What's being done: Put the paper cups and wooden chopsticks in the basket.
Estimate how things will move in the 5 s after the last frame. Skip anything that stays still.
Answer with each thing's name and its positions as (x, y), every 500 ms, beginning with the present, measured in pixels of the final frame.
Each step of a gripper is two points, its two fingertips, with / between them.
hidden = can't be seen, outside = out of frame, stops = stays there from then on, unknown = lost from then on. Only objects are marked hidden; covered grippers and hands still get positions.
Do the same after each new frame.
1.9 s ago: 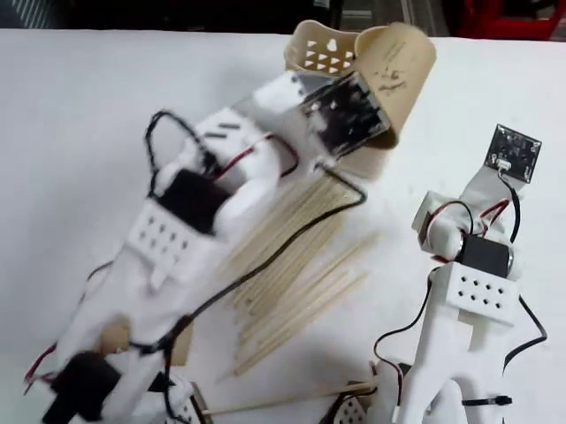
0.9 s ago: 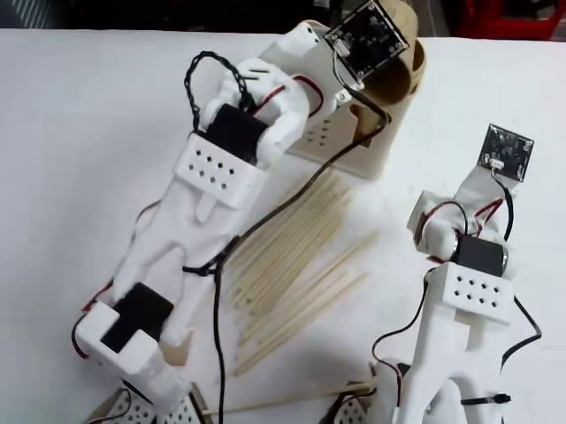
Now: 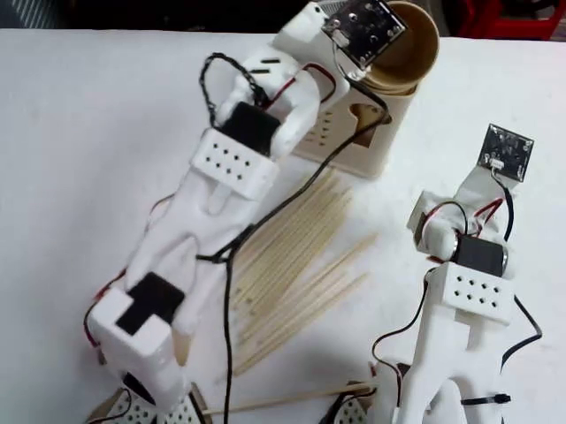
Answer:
brown paper cup: (147, 334) (147, 334) (147, 334) (147, 334) (147, 334) (147, 334) (147, 334) (147, 334) (147, 334) (154, 333) (165, 332)
left gripper: (361, 37)/(377, 49) (358, 39)/(374, 51) (353, 34)/(375, 49) (347, 26)/(379, 43) (312, 33)/(343, 51) (243, 69)/(268, 85) (167, 132)/(191, 146) (142, 199)/(172, 211) (117, 265)/(153, 277) (118, 301)/(151, 313) (147, 291)/(169, 301)

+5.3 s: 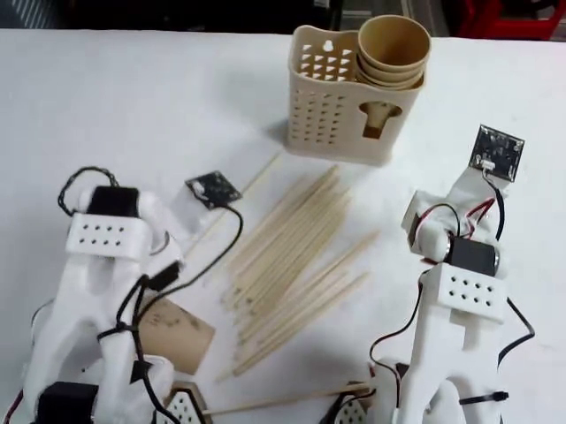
brown paper cup: (165, 332) (165, 332) (167, 333) (173, 336) (183, 335) (220, 227) (256, 120) (299, 31) (363, 20) (391, 40) (395, 46)
left gripper: (155, 283)/(172, 291) (135, 270)/(164, 278) (117, 294)/(172, 300) (147, 304)/(194, 313) (172, 302)/(190, 307) (209, 213)/(228, 221) (246, 124)/(266, 135) (290, 50)/(311, 64) (362, 38)/(382, 51) (383, 39)/(419, 66) (363, 47)/(400, 74)

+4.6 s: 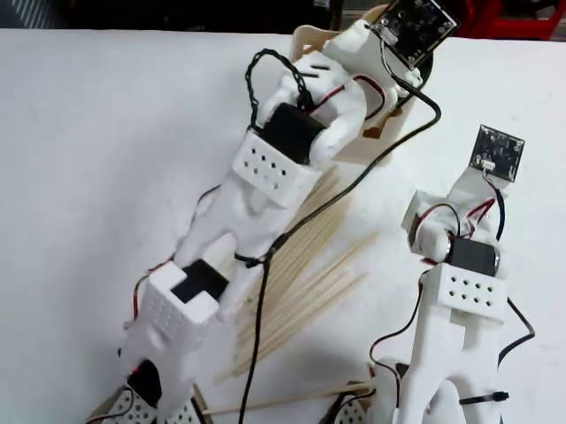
left gripper: (385, 40)/(424, 71) (358, 49)/(394, 75) (261, 75)/(292, 97) (203, 128)/(232, 141) (164, 185)/(184, 199) (159, 208)/(177, 216) (137, 230)/(155, 237) (130, 232)/(146, 238) (122, 234)/(137, 238) stops
right gripper: (423, 226)/(437, 231) (423, 226)/(437, 231) (442, 155)/(460, 161) (389, 51)/(420, 60) (385, 41)/(409, 46) (400, 44)/(419, 48) (347, 117)/(380, 119) (328, 171)/(360, 168) (310, 225)/(341, 216) (301, 236)/(338, 226) (308, 242)/(337, 237)

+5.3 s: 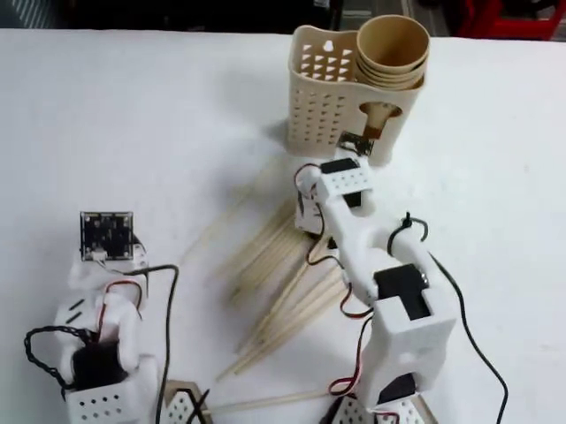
wooden chopstick: (308, 263) (308, 258) (318, 225) (325, 159) (327, 89) hidden hidden hidden hidden (341, 97) (341, 97)
wooden chopstick: (301, 278) (303, 272) (317, 231) (323, 171) (321, 110) (343, 183) (351, 196) stops
wooden chopstick: (304, 263) (304, 263) (309, 247) (315, 236) stops
wooden chopstick: (296, 291) (296, 290) (305, 283) stops
right gripper: (317, 240)/(333, 242) (317, 235)/(329, 237) (318, 199)/(330, 199) (321, 132)/(335, 132) (328, 58)/(343, 59) (335, 8)/(360, 9) (336, 0)/(360, 0) (335, 52)/(356, 51) (332, 137)/(354, 135) (318, 221)/(347, 216) (312, 239)/(344, 233)

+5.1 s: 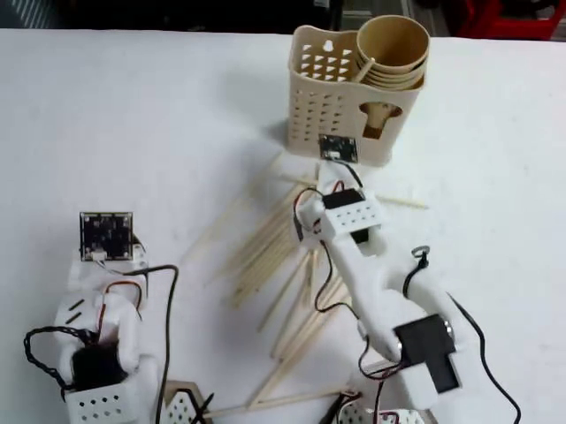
wooden chopstick: (352, 192) (353, 191) (357, 183) (358, 179) (351, 188) stops
wooden chopstick: (316, 234) (323, 234) (328, 229) (329, 201) (335, 150) (336, 96) (336, 42) (337, 51) (337, 77) (338, 97) (338, 97)
wooden chopstick: (305, 283) (309, 282) (310, 280) (312, 282) (319, 287) stops
right gripper: (311, 243)/(343, 237) (321, 245)/(342, 242) (324, 235)/(336, 235) (326, 208)/(337, 208) (330, 160)/(342, 160) (329, 92)/(343, 92) (328, 24)/(345, 24) (333, 62)/(351, 62) (340, 126)/(358, 126) (340, 189)/(361, 188) (319, 231)/(346, 227)

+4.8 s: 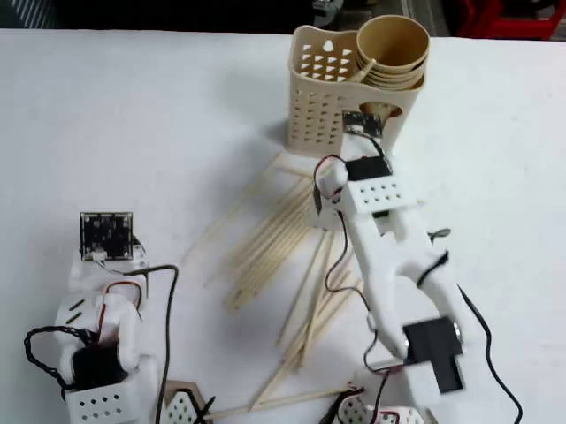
wooden chopstick: (319, 287) (319, 287) (302, 265) (316, 195) (329, 126) (338, 84) hidden hidden (336, 95) stops
left gripper: (122, 234)/(137, 238) (122, 234)/(137, 238) (122, 234)/(137, 238) (122, 234)/(137, 238) (122, 234)/(137, 238) (122, 234)/(137, 238) (122, 234)/(137, 238) (122, 234)/(137, 238) (135, 234)/(151, 240) (168, 234)/(185, 243) (201, 234)/(218, 247)
right gripper: (325, 225)/(352, 221) (310, 240)/(338, 237) (311, 235)/(325, 235) (323, 166)/(337, 166) (334, 97)/(349, 98) (342, 43)/(361, 44) (343, 12)/(371, 13) (351, 39)/(374, 39) (368, 98)/(382, 98) (390, 150)/(403, 150) (411, 201)/(424, 201)

